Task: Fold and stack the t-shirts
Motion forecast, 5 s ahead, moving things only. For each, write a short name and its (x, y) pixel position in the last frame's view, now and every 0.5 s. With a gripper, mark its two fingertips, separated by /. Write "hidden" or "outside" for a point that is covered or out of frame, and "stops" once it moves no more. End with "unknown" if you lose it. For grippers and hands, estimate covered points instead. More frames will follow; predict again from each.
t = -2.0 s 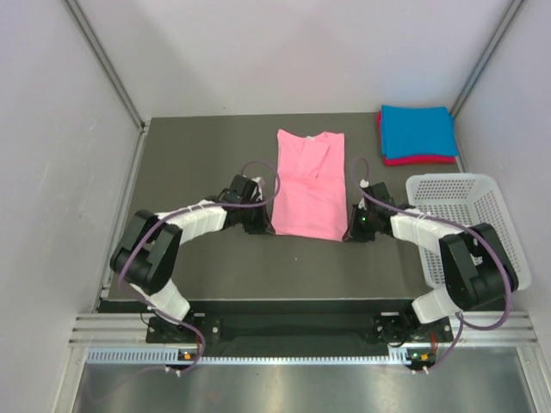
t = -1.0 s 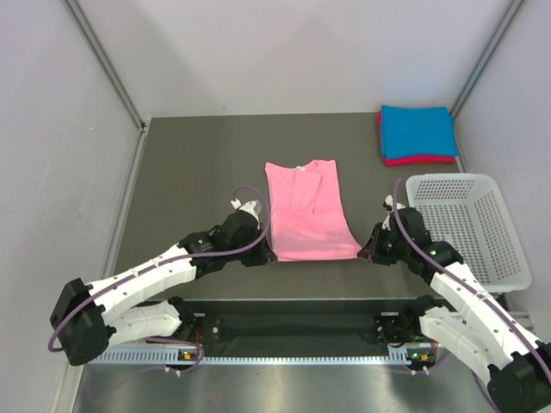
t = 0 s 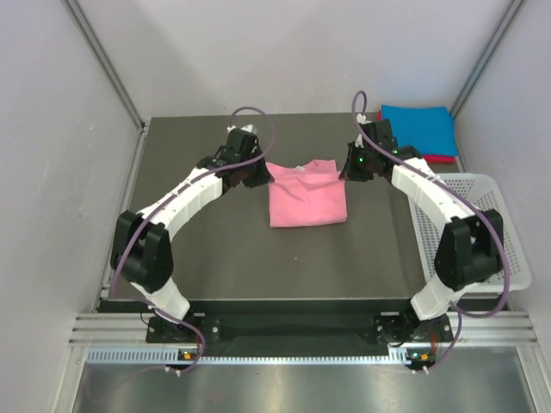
pink t-shirt: (307, 194) (306, 182) (302, 180) (299, 176) stops
robot's left gripper: (272, 180)/(272, 180) (270, 158)/(270, 158) (268, 158)/(268, 158) (255, 153)/(258, 152) (261, 175)/(266, 173) (266, 195)/(267, 195) (269, 166)/(274, 164) (271, 163)/(275, 161) (269, 155)/(273, 153) (259, 157)/(263, 155) (268, 203)/(271, 201)
robot's right gripper: (342, 177)/(342, 177) (337, 154)/(337, 154) (328, 150)/(328, 150) (322, 144)/(330, 146) (328, 174)/(339, 175) (335, 202)/(335, 202) (332, 180)/(341, 180) (323, 159)/(333, 160) (331, 154)/(336, 156) (336, 163)/(342, 165) (332, 198)/(338, 200)

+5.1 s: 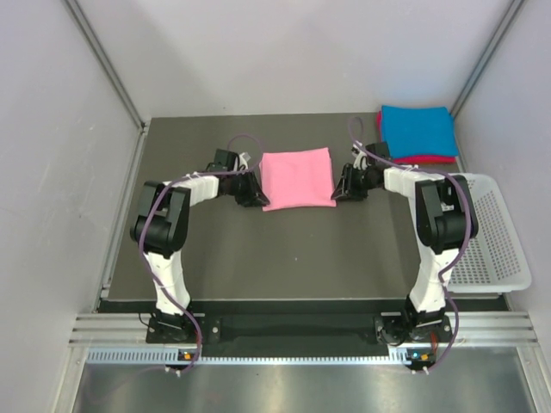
pink t-shirt: (297, 179) (297, 179) (297, 179) (297, 179) (309, 175) (341, 160) (369, 148) (397, 134) (409, 128) (414, 129) (416, 133)
robot's left gripper: (265, 203)/(268, 202) (254, 188)/(258, 186) (250, 204)/(255, 203) (250, 206)/(254, 205) (250, 206)/(254, 205) (249, 206)/(253, 205) (249, 207)/(253, 206) (249, 207)/(253, 206) (249, 208)/(253, 207) stops
robot's right gripper: (332, 198)/(339, 199) (328, 167)/(340, 169) (319, 167)/(328, 167) (324, 168)/(324, 168) (337, 165)/(337, 165) (363, 135)/(363, 135) (387, 118)/(387, 118) (412, 100)/(413, 100) (430, 99)/(430, 99) (444, 106)/(444, 106) (446, 110)/(456, 111)

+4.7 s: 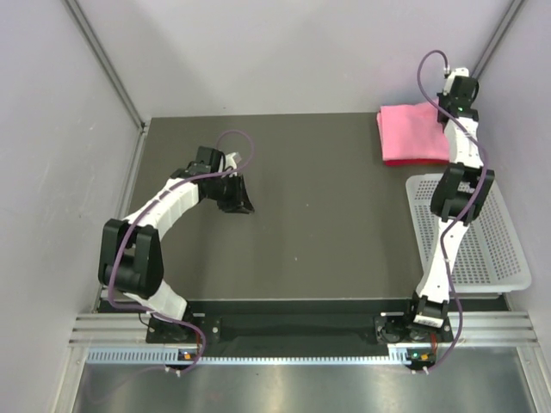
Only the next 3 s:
robot's left gripper: (250, 212)/(254, 211) (251, 210)/(255, 209) (253, 201)/(257, 200) (253, 202)/(257, 201) (254, 184)/(258, 183) (234, 175)/(255, 176) (229, 182)/(250, 186)
robot's right gripper: (448, 115)/(448, 115) (443, 114)/(458, 116) (435, 120)/(439, 121) (418, 158)/(420, 159) (425, 124)/(437, 129) (376, 191)/(404, 193) (380, 193)/(408, 195)

